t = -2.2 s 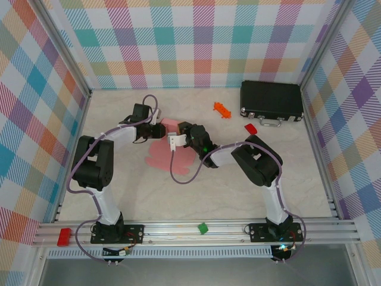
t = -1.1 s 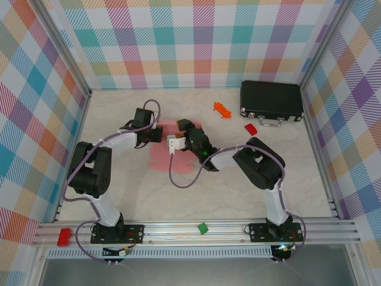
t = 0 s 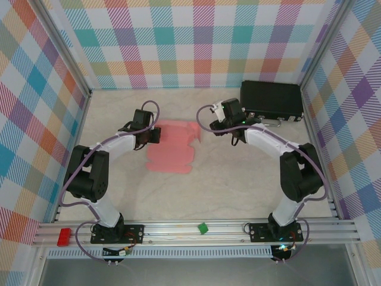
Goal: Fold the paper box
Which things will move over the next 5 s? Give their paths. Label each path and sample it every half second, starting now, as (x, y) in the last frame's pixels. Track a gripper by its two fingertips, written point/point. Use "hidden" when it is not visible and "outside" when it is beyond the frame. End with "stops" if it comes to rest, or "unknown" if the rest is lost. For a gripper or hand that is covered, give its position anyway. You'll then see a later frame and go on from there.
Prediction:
pink paper box: (172, 146) (172, 146) (171, 147) (172, 146) (172, 146) (174, 146) (179, 146) stops
robot's left gripper: (156, 134)/(156, 134) (156, 134)/(156, 134) (156, 134)/(156, 134) (156, 134)/(156, 134) (156, 134)/(156, 134) (157, 135)/(158, 135) (160, 140)/(160, 140) stops
robot's right gripper: (214, 126)/(224, 119) (205, 134)/(213, 129) (196, 137)/(203, 131) (192, 140)/(197, 135) (190, 142)/(194, 137) (186, 138)/(190, 135) (187, 133)/(191, 130) (186, 132)/(191, 129) (185, 129)/(190, 126) (186, 131)/(191, 128) (192, 128)/(197, 125)

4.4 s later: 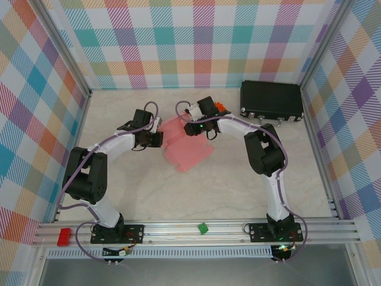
pink paper box: (183, 143) (182, 145) (181, 148) (180, 150) (180, 150) (180, 150) (180, 150) (179, 150) (180, 150) (182, 150) (183, 148)
robot's right gripper: (186, 130)/(191, 128) (190, 129)/(196, 126) (194, 128)/(199, 125) (195, 129)/(202, 124) (206, 125)/(215, 120) (205, 127)/(213, 124) (199, 134)/(205, 130) (194, 137)/(199, 133) (191, 137)/(194, 134) (191, 133)/(193, 131) (191, 129)/(193, 128)

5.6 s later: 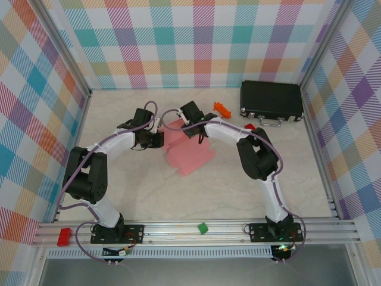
robot's right gripper: (191, 127)/(192, 126) (190, 126)/(192, 125) (189, 125)/(191, 124) (191, 134)/(196, 131) (189, 139)/(200, 132) (191, 144)/(204, 138) (205, 159)/(217, 162) (201, 161)/(208, 166) (194, 163)/(197, 164) (198, 158)/(198, 158) (202, 160)/(203, 160)

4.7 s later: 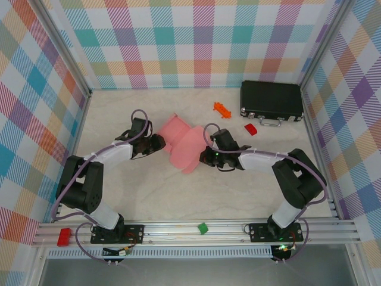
pink paper box: (186, 144) (189, 147) (191, 147) (192, 143) (192, 138) (190, 136) (192, 134) (193, 133) stops
robot's left gripper: (159, 146)/(163, 144) (153, 146)/(165, 142) (148, 147)/(163, 144) (154, 148)/(167, 147) (162, 149)/(173, 146) (167, 150)/(177, 147) (173, 152)/(181, 149) (182, 154)/(192, 152) (156, 125)/(170, 124) (167, 133)/(177, 132) (174, 140)/(181, 139)
robot's right gripper: (200, 159)/(200, 160) (206, 160)/(206, 160) (211, 150)/(211, 150) (215, 141)/(215, 141) (211, 135)/(212, 135) (205, 131)/(213, 126) (208, 122)/(218, 117) (232, 134)/(245, 134) (224, 164)/(234, 169) (212, 157)/(218, 162) (206, 153)/(209, 156)

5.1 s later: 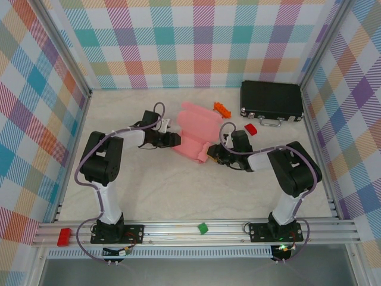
robot's left gripper: (174, 144)/(181, 143) (173, 149)/(180, 147) (177, 153)/(183, 151) (177, 156)/(183, 155) (179, 157)/(185, 155) stops
robot's right gripper: (206, 153)/(208, 155) (205, 151)/(208, 153) (206, 150)/(208, 151) (207, 152)/(210, 152) (211, 157)/(215, 157) (210, 153)/(218, 153) (212, 150)/(218, 150) stops

